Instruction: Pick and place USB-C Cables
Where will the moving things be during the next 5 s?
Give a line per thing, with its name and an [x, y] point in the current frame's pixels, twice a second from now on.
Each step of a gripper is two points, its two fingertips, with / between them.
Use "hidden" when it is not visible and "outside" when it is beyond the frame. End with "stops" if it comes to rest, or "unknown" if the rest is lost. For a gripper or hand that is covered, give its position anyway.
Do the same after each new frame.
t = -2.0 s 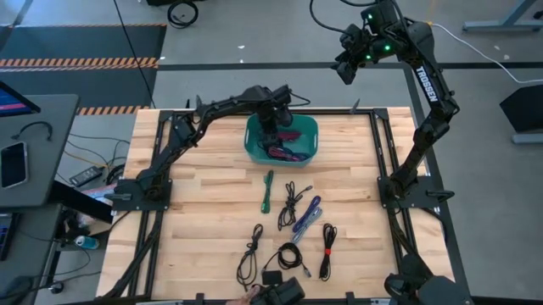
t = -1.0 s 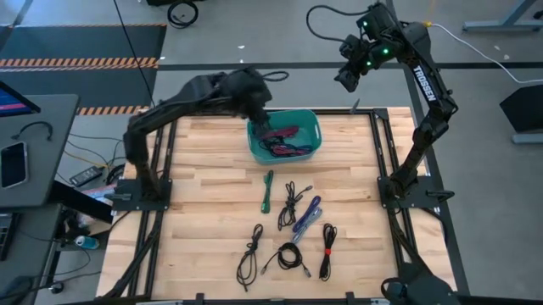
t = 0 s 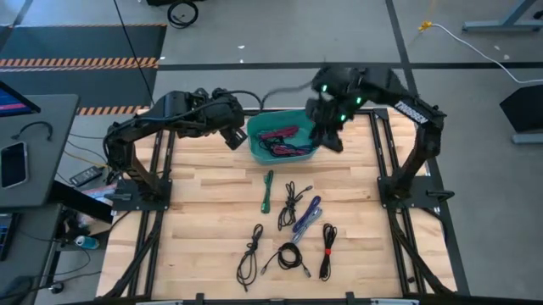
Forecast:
black cable with red tie: [327, 252] [327, 252] [327, 252] [327, 252] [325, 252] [323, 252] [326, 197] [321, 137] [301, 111] [280, 127] [277, 148]
robot's left gripper: [224, 110]/[234, 121] [224, 107]/[232, 120] [216, 97]/[224, 110] [213, 93]/[221, 105] [213, 92]/[220, 105] [213, 92]/[221, 105] [213, 92]/[220, 105] [215, 96]/[222, 108] [214, 97]/[223, 108] [217, 101]/[226, 112] [216, 101]/[226, 112]
robot's right gripper: [311, 148]/[310, 140] [327, 186]/[332, 179] [320, 227]/[329, 225] [323, 249]/[337, 250] [316, 258]/[331, 258] [323, 260]/[324, 259] [324, 203]/[326, 203] [326, 143]/[327, 141] [296, 110]/[297, 108] [278, 139]/[278, 138] [279, 154]/[279, 153]

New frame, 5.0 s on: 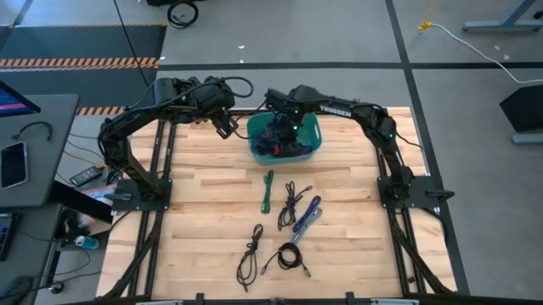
black cable with red tie: [277, 148] [284, 149] [289, 153] stops
robot's left gripper: [216, 101]/[226, 112] [216, 101]/[226, 112] [216, 101]/[226, 112] [217, 101]/[226, 112] [217, 101]/[226, 112] [219, 105]/[228, 116] [227, 141]/[236, 152] [240, 179]/[252, 181] [258, 194]/[268, 193] [261, 197]/[270, 196] [264, 201]/[272, 200]
robot's right gripper: [279, 154]/[279, 153] [287, 146]/[287, 145] [296, 160]/[295, 159] [292, 159]/[291, 153] [289, 152]/[290, 146] [298, 148]/[299, 139] [339, 94]/[346, 87] [353, 87]/[360, 79] [347, 86]/[353, 77] [344, 87]/[350, 78] [338, 88]/[344, 78]

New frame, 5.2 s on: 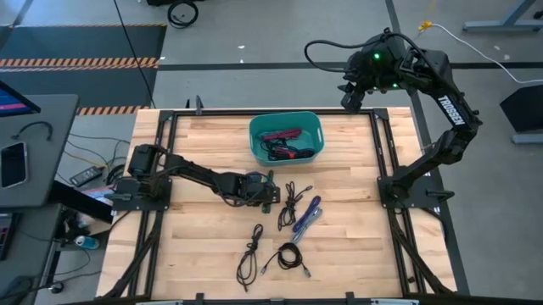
green cable: [268, 191] [265, 193] [245, 174] [256, 108] [269, 119] [281, 129] [282, 127] [283, 129] [283, 135] [283, 139] [283, 141]
robot's left gripper: [263, 201]/[270, 201] [261, 204]/[261, 204] [238, 182]/[238, 182] [247, 117]/[247, 118] [269, 141]/[269, 142] [275, 136]/[275, 136] [271, 127]/[271, 127] [271, 137]/[271, 137] [272, 135]/[272, 137] [283, 112]/[283, 116] [263, 120]/[265, 124]
robot's right gripper: [338, 87]/[343, 78] [338, 88]/[343, 78] [338, 85]/[344, 76] [339, 83]/[345, 75] [335, 72]/[342, 63] [334, 71]/[341, 63] [334, 71]/[341, 63] [334, 71]/[341, 64] [335, 72]/[342, 65] [335, 73]/[342, 65] [328, 84]/[333, 77]

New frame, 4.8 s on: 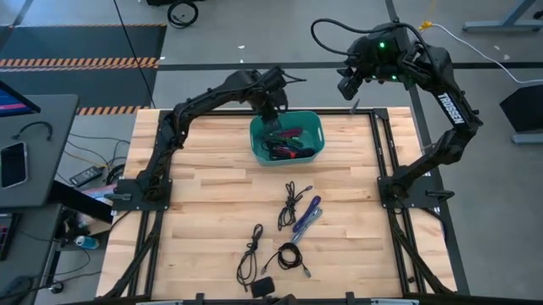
teal plastic basket: [287, 138] [287, 138] [287, 138] [286, 139] [285, 139] [284, 141] [283, 141] [280, 145] stops
black cable with red tie: [291, 154] [291, 154] [291, 154] [291, 154] [290, 154] [290, 157] [289, 156] [285, 161] [284, 165] stops
green cable: [283, 141] [283, 141] [283, 141] [282, 141] [282, 142] [281, 144] [280, 144] [278, 149] stops
maroon cable: [283, 134] [283, 134] [283, 134] [283, 135] [282, 136] [282, 137] [282, 138] [280, 143] stops
pink and purple cable: [291, 151] [291, 151] [291, 151] [290, 151] [289, 151] [288, 153] [287, 153] [284, 158] stops
thin black cable: [274, 147] [274, 147] [274, 147] [273, 147] [272, 148] [272, 150] [271, 150] [268, 153] stops
robot's left gripper: [273, 117]/[274, 121] [251, 120]/[253, 125] [239, 117]/[242, 122] [233, 125]/[236, 130] stops
robot's right gripper: [337, 71]/[344, 63] [307, 101]/[311, 94] [295, 116]/[297, 108] [295, 121]/[296, 113] [294, 123]/[295, 114] [292, 122]/[292, 114] [294, 125]/[295, 117] [292, 125]/[292, 123] [293, 125]/[293, 123] [294, 126]/[294, 119] [296, 133]/[296, 127]

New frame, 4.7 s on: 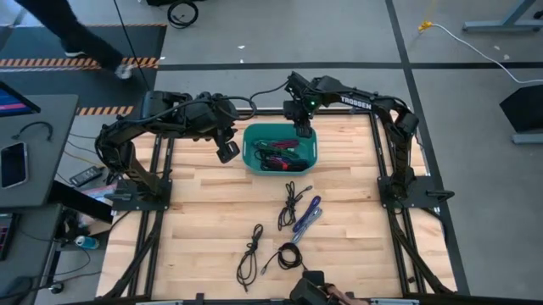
teal plastic basket: [280, 149] [279, 150] [277, 155] [272, 167] [268, 174] stops
black cable with red tie: [284, 165] [284, 166] [283, 171] [279, 183] [275, 192] stops
green cable: [277, 152] [277, 152] [275, 157] [270, 168] [267, 175] stops
loosely bundled black cable: [290, 205] [290, 205] [289, 208] [287, 217] [284, 226] stops
maroon cable: [279, 145] [279, 145] [277, 150] [272, 161] [269, 168] stops
pink and purple cable: [283, 162] [283, 162] [282, 167] [277, 179] [273, 187] stops
thin black cable: [267, 157] [267, 157] [265, 163] [260, 175] [256, 182] stops
robot's left gripper: [233, 126]/[236, 131] [233, 126]/[236, 131] [233, 126]/[236, 131] [233, 126]/[236, 131] [233, 126]/[236, 131] [233, 126]/[236, 131] [233, 126]/[236, 131] [228, 141]/[231, 145] [199, 157]/[203, 161] [203, 161]/[207, 164] [207, 159]/[211, 162]
robot's right gripper: [294, 129]/[293, 122] [297, 134]/[297, 129] [295, 134]/[295, 134] [288, 148]/[288, 148] [285, 156]/[285, 156] [286, 158]/[286, 156] [277, 143]/[277, 138] [279, 117]/[280, 111] [317, 98]/[319, 93] [339, 102]/[343, 97] [323, 124]/[323, 124]

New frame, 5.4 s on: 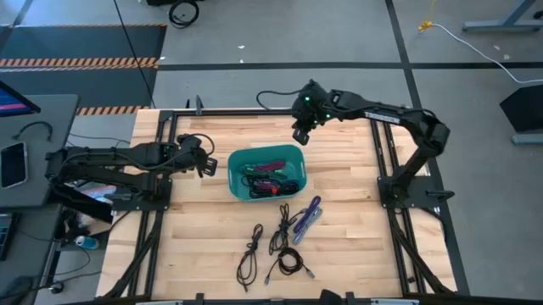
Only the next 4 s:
teal plastic basket: [267, 173] [266, 174] [265, 175] [265, 176] [268, 176] [271, 176] [275, 176] stops
black cable with red tie: [274, 190] [273, 192] [272, 193] [271, 195] [274, 194] [277, 194] [280, 194] stops
green cable: [266, 174] [265, 175] [264, 175] [264, 176] [267, 176] [270, 176] [273, 176] stops
maroon cable: [267, 167] [267, 168] [267, 169] [268, 170] [271, 170] [273, 170] [276, 171] stops
pink and purple cable: [272, 186] [271, 187] [271, 189] [270, 191] [273, 190] [276, 190] [279, 190] stops
thin black cable: [255, 181] [254, 182] [254, 183] [253, 183] [256, 183] [260, 183] [263, 183] stops
robot's left gripper: [204, 155]/[208, 157] [204, 155]/[208, 156] [204, 155]/[208, 156] [201, 155]/[205, 157] [205, 160]/[210, 161] [231, 168]/[234, 169] [235, 172]/[238, 173] [236, 175]/[238, 176] [238, 156]/[240, 157]
robot's right gripper: [292, 128]/[292, 128] [287, 146]/[287, 146] [294, 149]/[294, 149] [314, 119]/[314, 119] [325, 113]/[325, 113] [323, 116]/[323, 116] [325, 118]/[325, 118] [325, 118]/[325, 118] [330, 122]/[330, 122]

